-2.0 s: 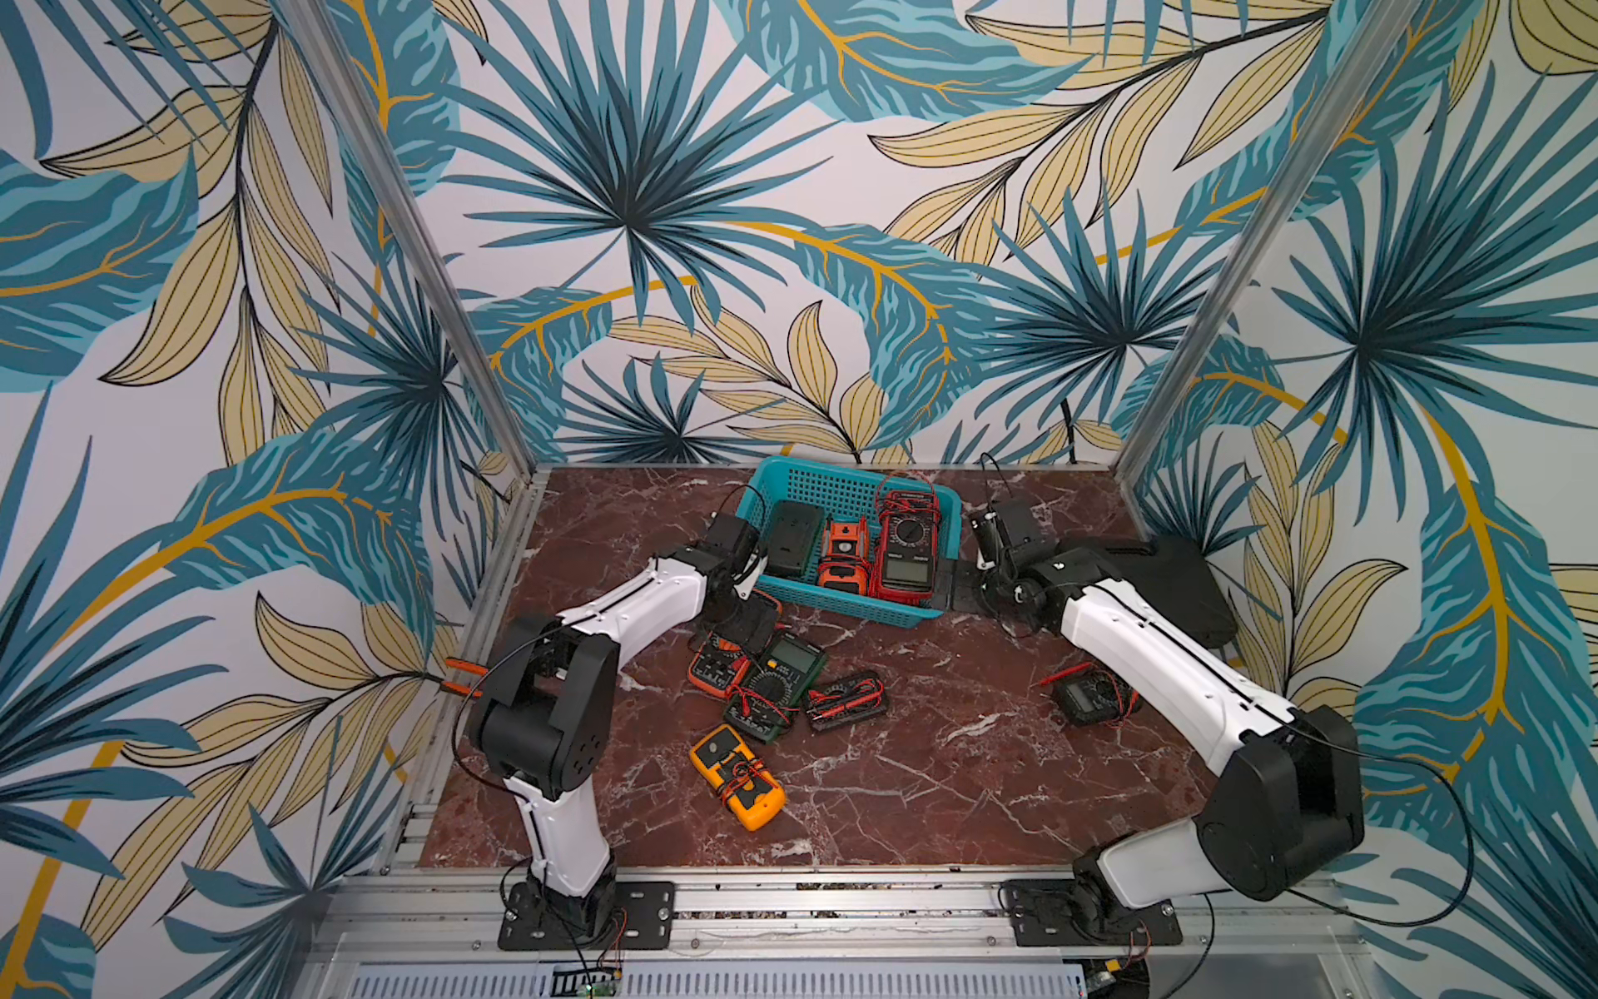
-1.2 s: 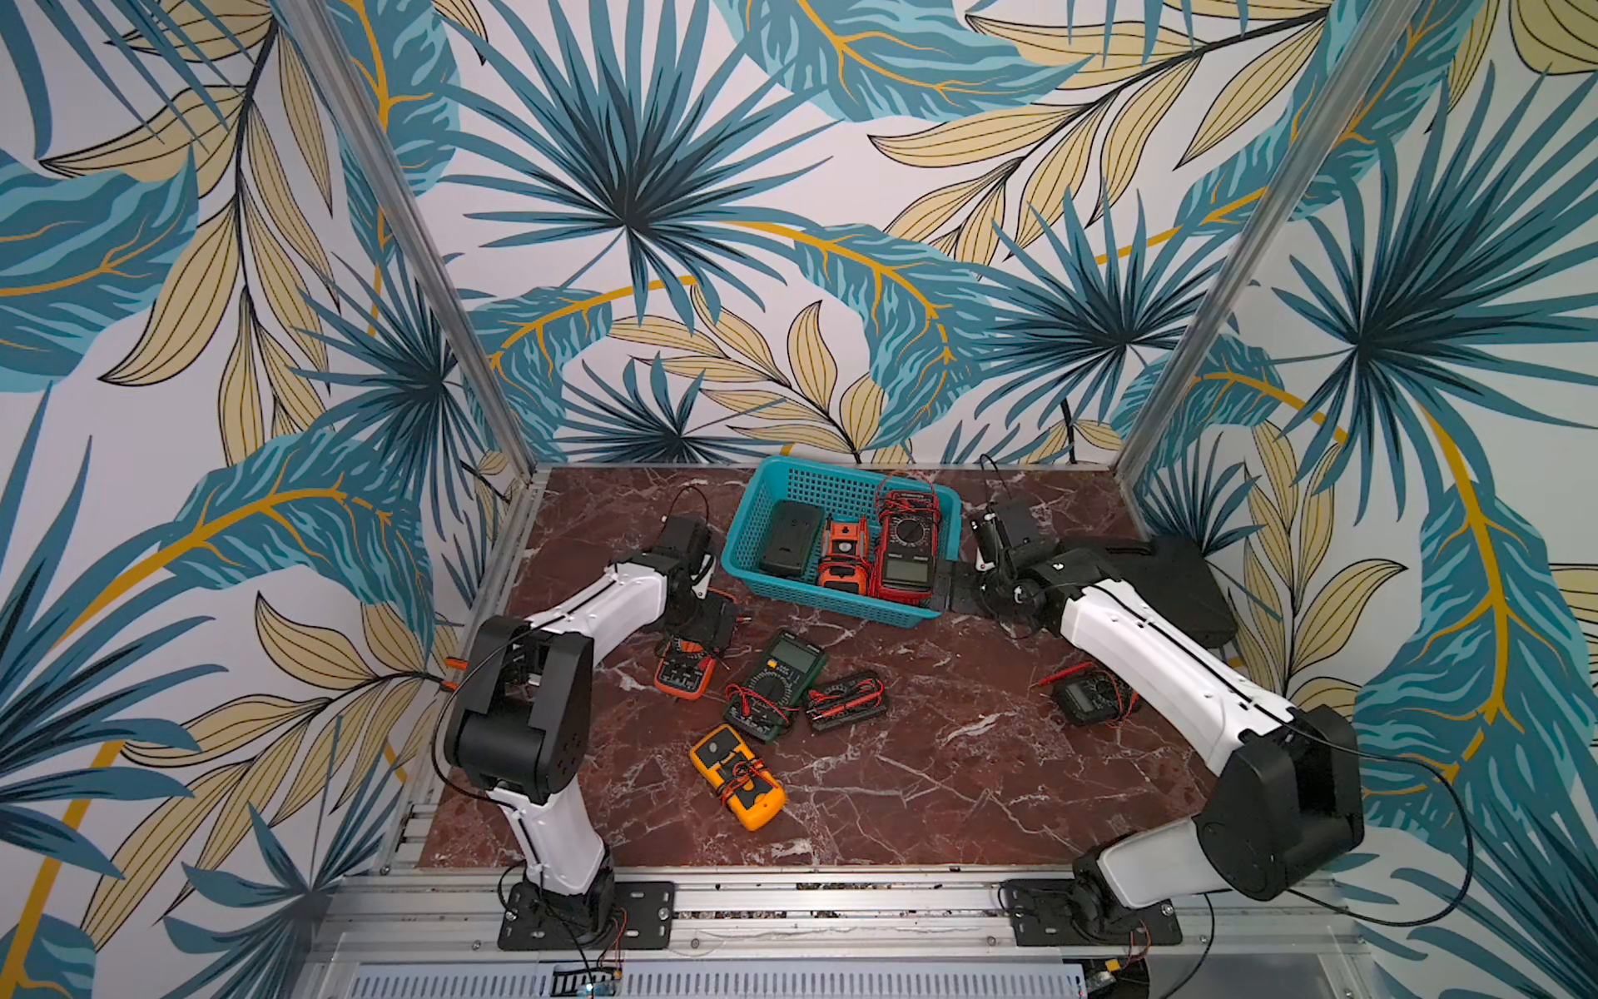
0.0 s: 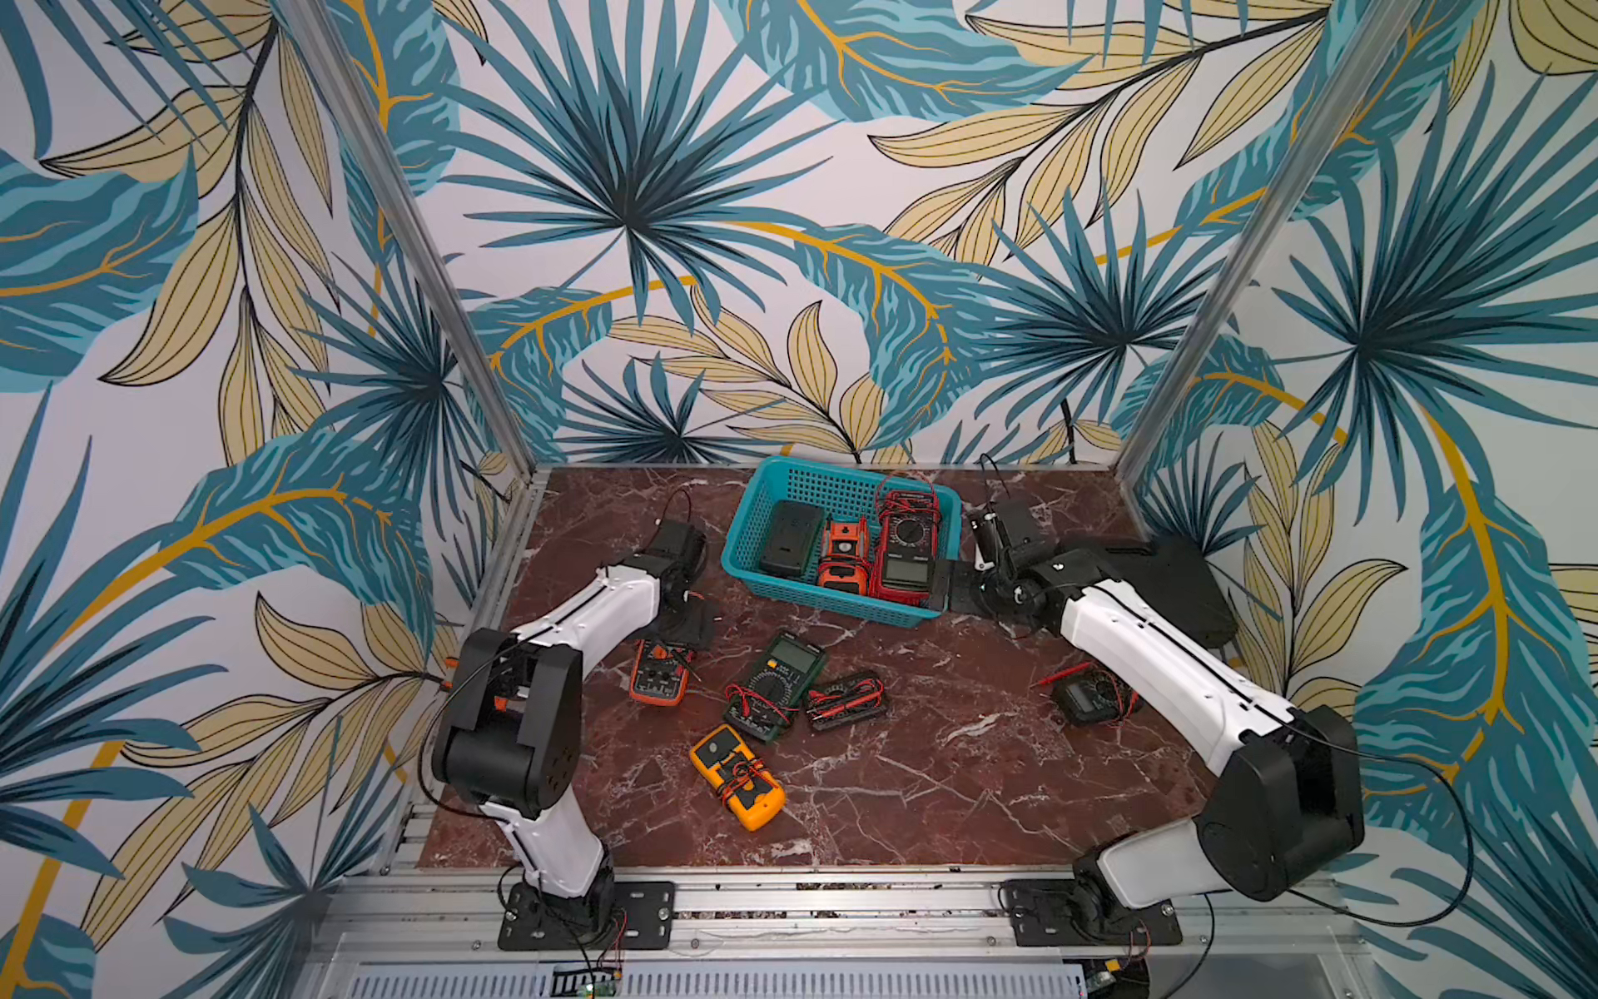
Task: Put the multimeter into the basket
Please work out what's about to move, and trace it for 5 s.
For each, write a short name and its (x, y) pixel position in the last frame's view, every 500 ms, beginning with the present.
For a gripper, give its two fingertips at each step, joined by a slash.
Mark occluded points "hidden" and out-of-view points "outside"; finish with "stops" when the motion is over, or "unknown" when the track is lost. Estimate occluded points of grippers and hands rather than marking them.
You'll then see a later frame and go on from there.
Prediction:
orange and black multimeter: (667, 652) (667, 592) (756, 507) (782, 507) (782, 528) stops
left gripper: (654, 637)/(699, 644) (652, 587)/(697, 592) (742, 507)/(787, 512) (764, 497)/(809, 504) (767, 520)/(810, 528) (766, 524)/(816, 534) (763, 521)/(816, 533) (763, 515)/(818, 527) (753, 534)/(806, 544) (748, 615)/(800, 625) (753, 698)/(807, 713)

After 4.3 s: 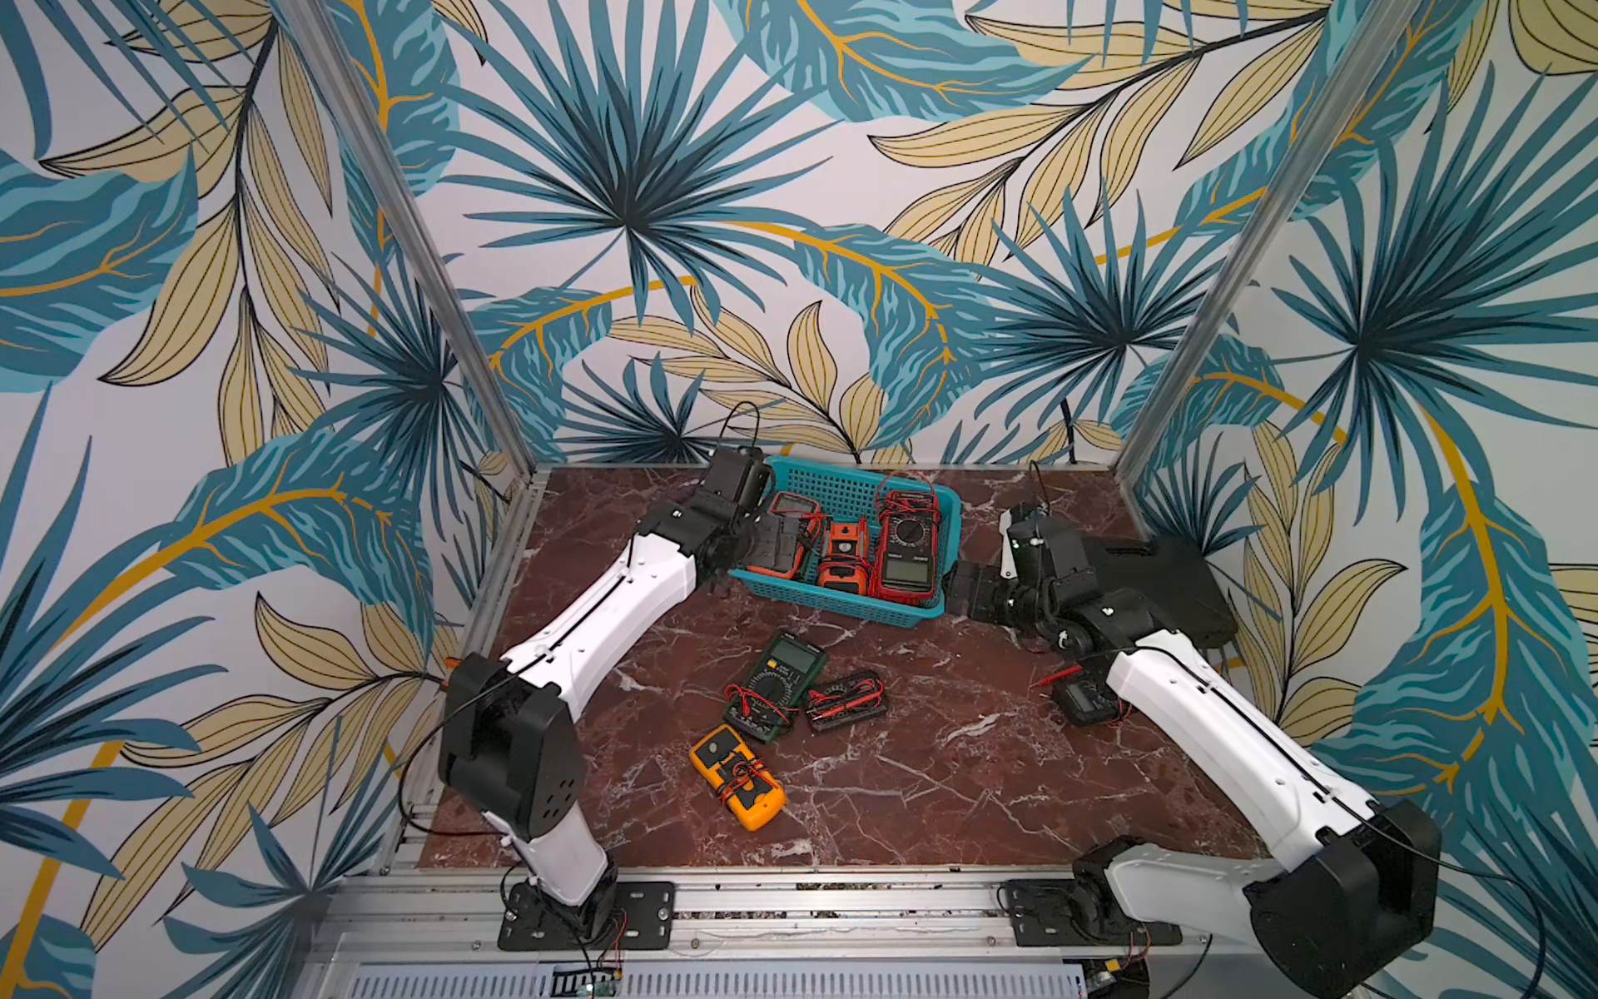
dark green multimeter: (776, 682) (776, 682) (776, 682) (776, 682) (776, 682) (775, 681) (774, 679) (767, 677) (758, 673) (745, 641) (773, 585)
left gripper: (744, 554)/(794, 562) (752, 684)/(807, 697) (753, 702)/(805, 719) (752, 697)/(802, 717) (752, 688)/(798, 708) (752, 681)/(796, 702) (752, 674)/(796, 697) (746, 674)/(790, 694) (738, 674)/(780, 691) (724, 661)/(769, 674) (749, 614)/(794, 623)

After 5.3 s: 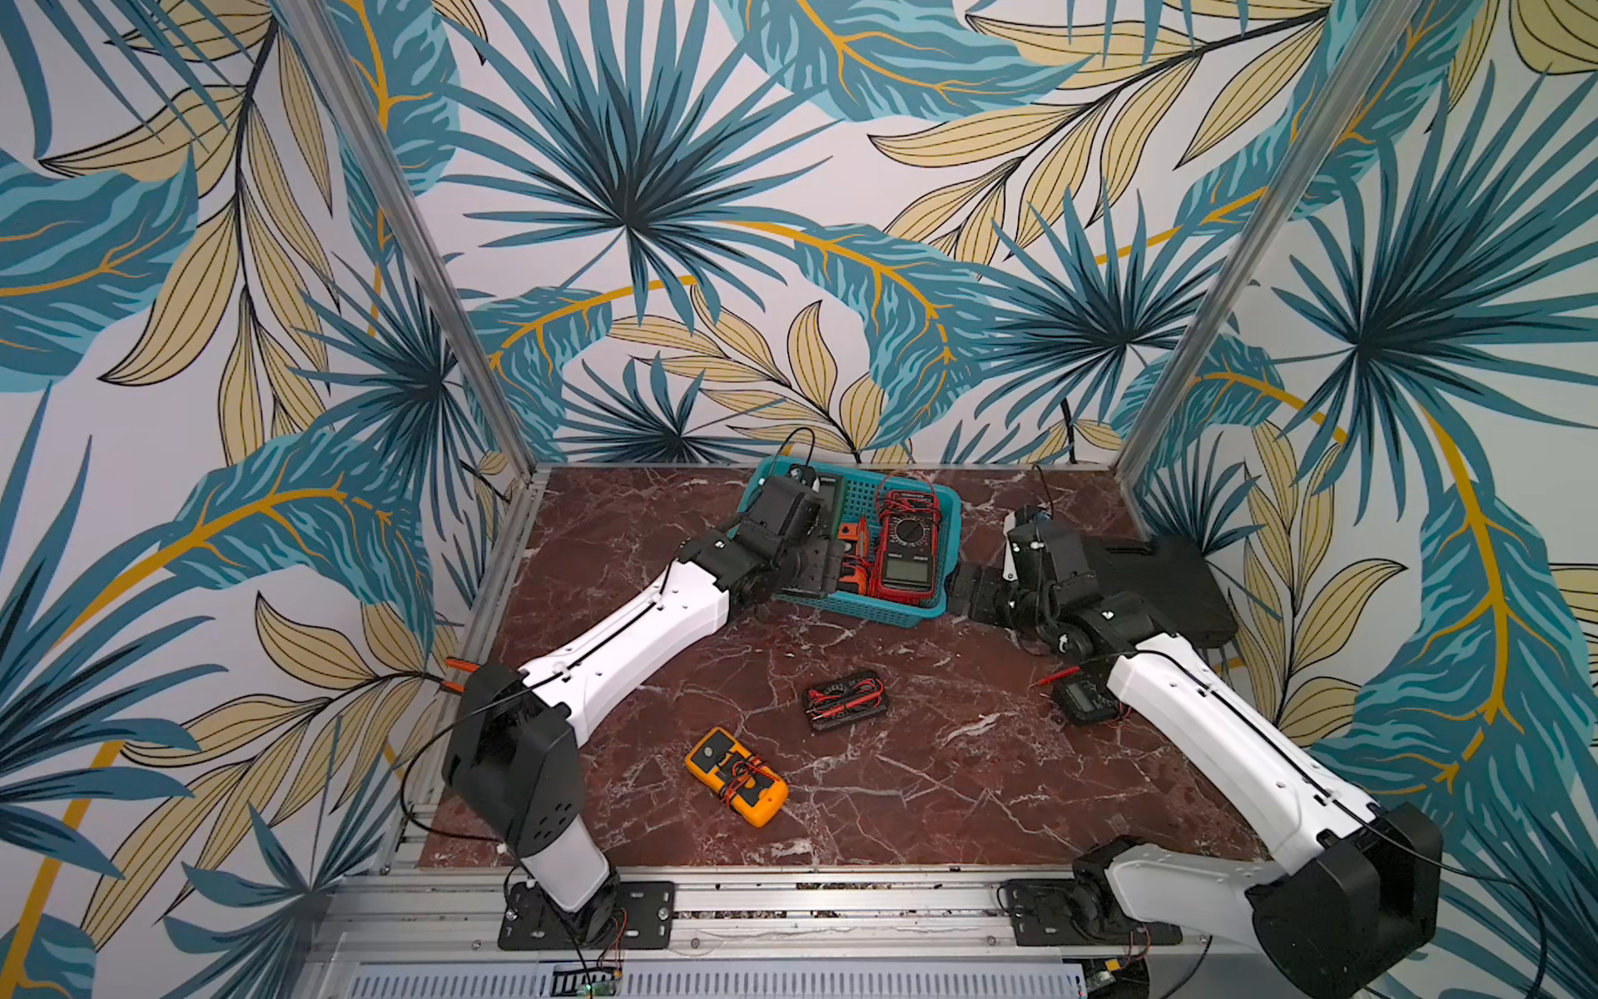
dark green multimeter: (811, 537) (844, 528) (849, 533) stops
left gripper: (787, 569)/(831, 577) (822, 546)/(867, 553) (826, 546)/(871, 554) (824, 555)/(872, 566) (824, 559)/(876, 574) (824, 558)/(873, 571) (824, 557)/(875, 571) (833, 552)/(883, 567) (818, 561)/(868, 574) (814, 571)/(866, 581) (764, 644)/(818, 652)

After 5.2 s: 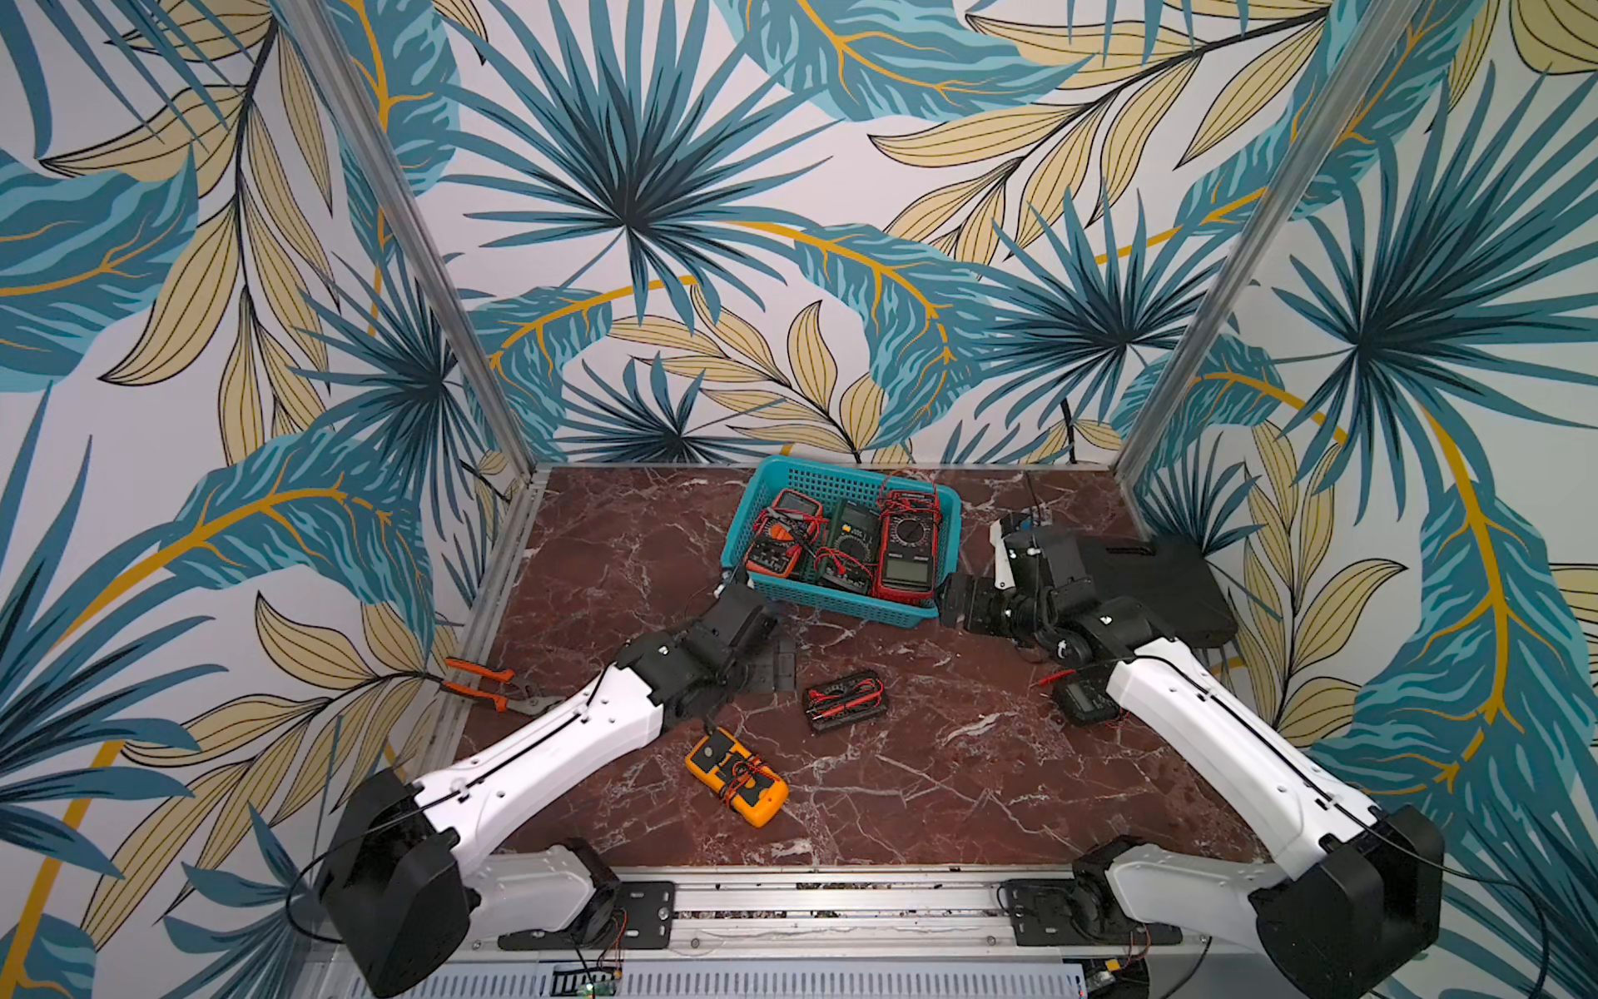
yellow multimeter: (737, 777) (737, 777) (738, 779) (735, 773) (735, 727) (752, 604) (775, 522) stops
left gripper: (739, 679)/(794, 687) (717, 782)/(778, 756) (713, 807)/(774, 780) (711, 799)/(769, 782) (713, 752)/(767, 748) (729, 630)/(778, 636) (749, 542)/(795, 550) (758, 540)/(803, 551) (760, 536)/(806, 548) (756, 524)/(809, 536) (776, 573)/(821, 591)
right gripper: (946, 577)/(941, 624) (934, 597)/(932, 644) (928, 604)/(927, 651) (924, 603)/(924, 651) (926, 599)/(925, 646) (933, 591)/(930, 639) (929, 589)/(924, 637) (924, 591)/(919, 637) (920, 592)/(916, 637) (919, 592)/(916, 637) (952, 593)/(946, 638)

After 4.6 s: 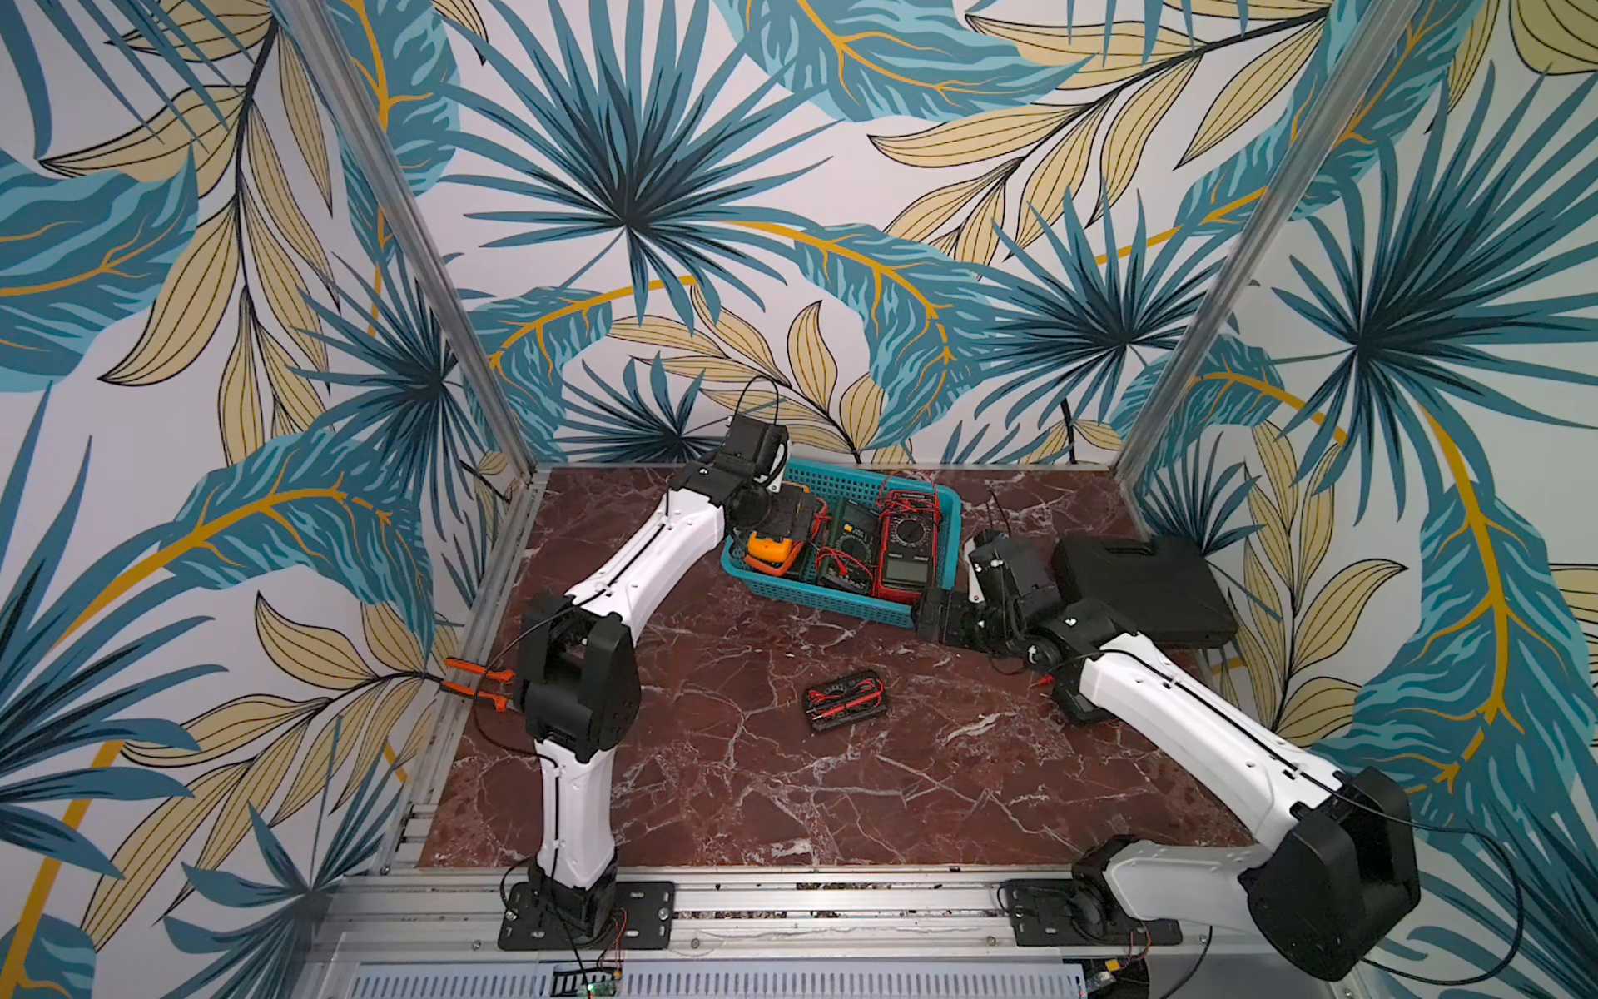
black multimeter wrapped in red leads: (844, 699) (844, 699) (844, 699) (844, 699) (843, 699) (839, 697) (833, 692) (822, 661) (817, 597) (831, 539) (827, 538)
left gripper: (754, 519)/(809, 532) (781, 586)/(824, 606) (808, 652)/(840, 680) (825, 691)/(850, 724) (825, 689)/(850, 723) (823, 689)/(849, 720) (819, 687)/(847, 715) (807, 662)/(838, 686) (803, 605)/(836, 620) (819, 544)/(854, 554) (818, 544)/(858, 557)
right gripper: (919, 592)/(916, 637) (960, 594)/(953, 639) (1001, 596)/(989, 641) (1032, 600)/(1017, 645) (1041, 604)/(1026, 649) (1038, 604)/(1023, 648) (1033, 604)/(1018, 647) (1031, 603)/(1016, 647) stops

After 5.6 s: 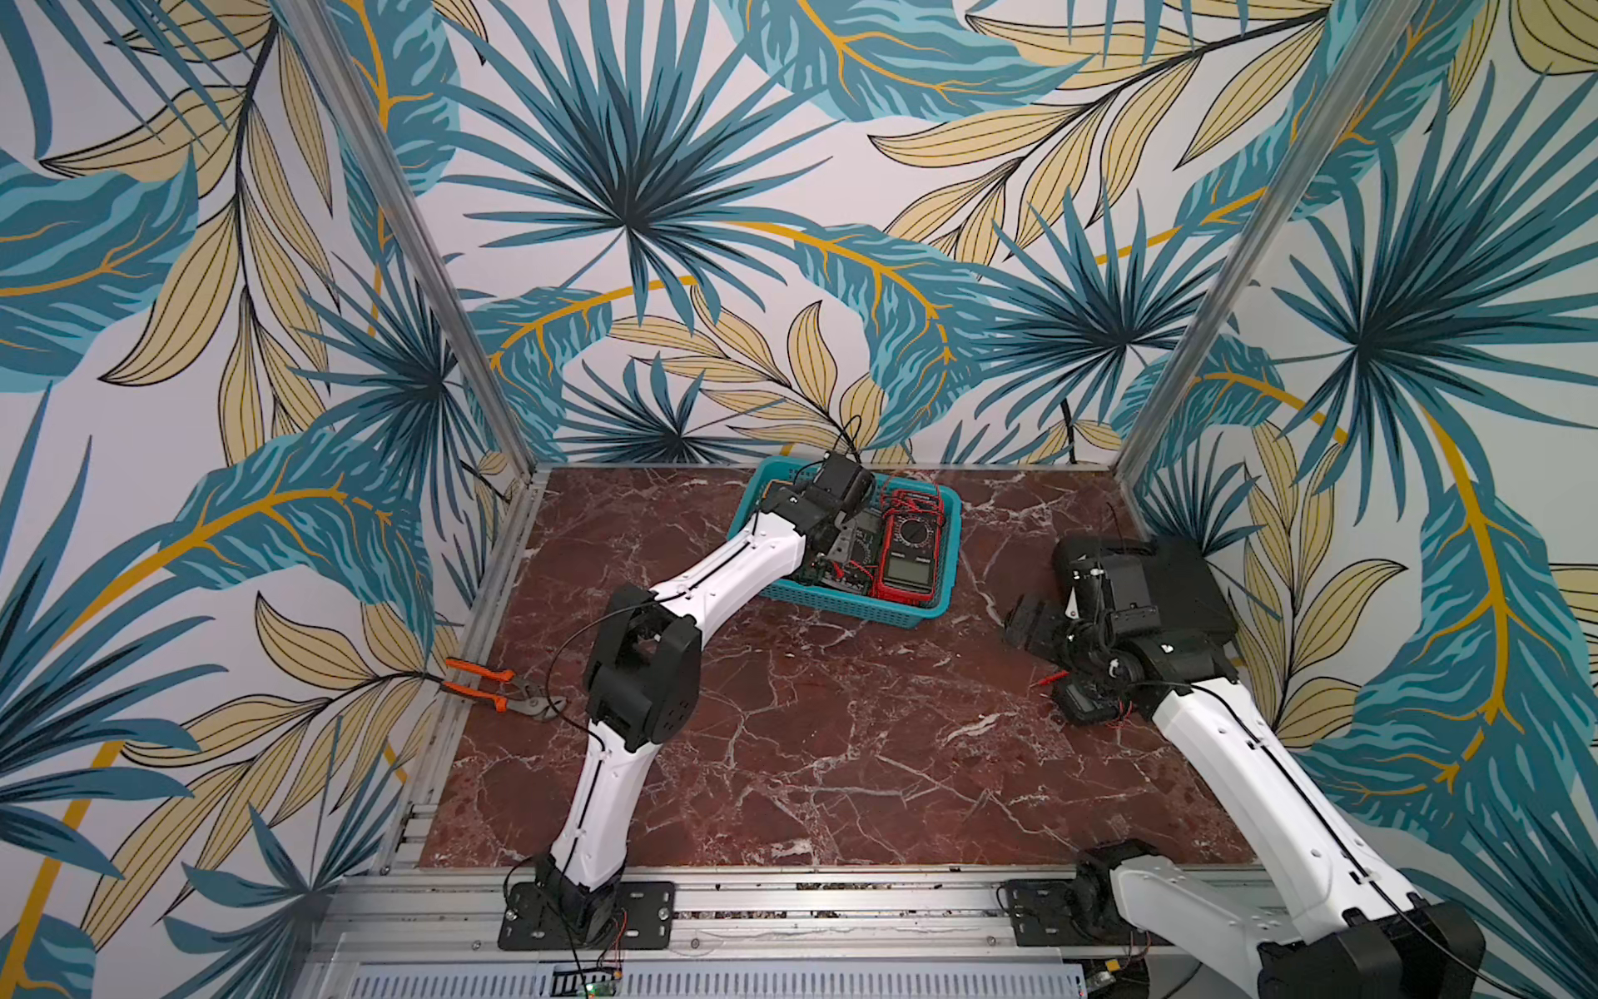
small black multimeter with red probes: (1084, 694) (1084, 694) (1084, 694) (1080, 693) (1061, 689) (1041, 684) (1029, 667) (1031, 664) (1002, 617) (973, 569) (944, 522)
left gripper: (816, 544)/(864, 559) (811, 544)/(864, 562) (814, 562)/(869, 572) (802, 587)/(847, 602) (804, 587)/(848, 601) (807, 587)/(849, 599) (807, 587)/(849, 599) (807, 587)/(849, 599) (786, 586)/(826, 599) (765, 585)/(804, 598) (744, 584)/(782, 597)
right gripper: (1019, 599)/(1001, 639) (1021, 599)/(1004, 639) (1051, 614)/(1034, 654) (1074, 633)/(1052, 672) (1050, 640)/(1034, 683) (1026, 647)/(1016, 694) (1021, 637)/(1009, 687) (1021, 637)/(1011, 687) (992, 595)/(985, 644) (963, 554)/(958, 602) (934, 512)/(931, 559)

